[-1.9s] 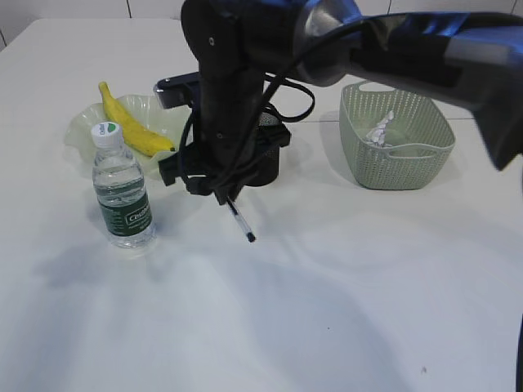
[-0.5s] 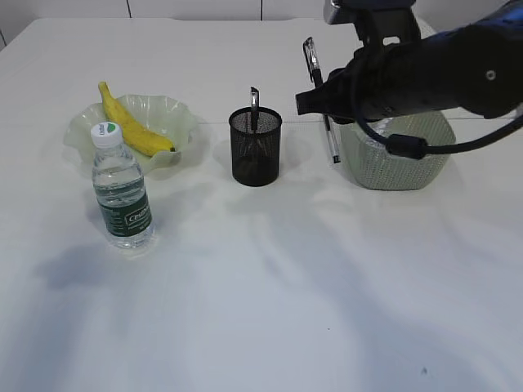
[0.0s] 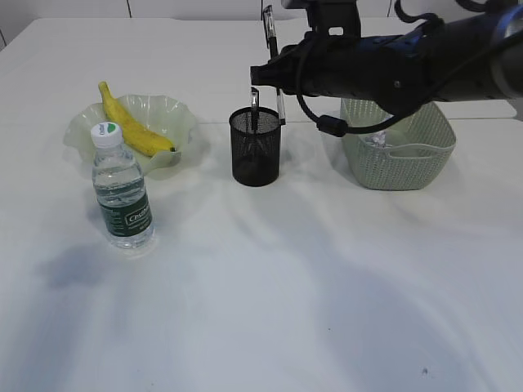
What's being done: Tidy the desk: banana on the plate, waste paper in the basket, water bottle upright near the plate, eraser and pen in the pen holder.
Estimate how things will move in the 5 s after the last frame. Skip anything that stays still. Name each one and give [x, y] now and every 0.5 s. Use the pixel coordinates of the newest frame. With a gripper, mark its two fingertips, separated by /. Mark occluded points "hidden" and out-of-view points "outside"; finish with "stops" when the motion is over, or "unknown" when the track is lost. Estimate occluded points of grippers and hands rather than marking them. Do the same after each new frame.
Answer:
black and clear pen: [275, 65] [268, 50] [262, 65] [256, 79] [254, 88] [244, 131] [246, 136] [249, 135] stops
robot's right gripper: [274, 72]/[277, 71] [269, 56]/[272, 55] [257, 68]/[259, 68] [254, 80]/[256, 80] [253, 92]/[256, 91] [250, 92]/[258, 90] [253, 81]/[261, 79] [288, 48]/[297, 48] [288, 41]/[298, 42] [233, 83]/[241, 84] [240, 68]/[248, 71]

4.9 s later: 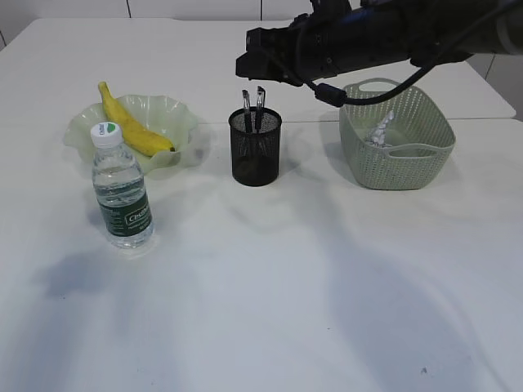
robot's right gripper: [240, 69]/[248, 71] [234, 71]/[242, 76] [226, 77]/[234, 82] [226, 56]/[234, 62] outside [245, 17]/[255, 27] outside outside outside outside outside

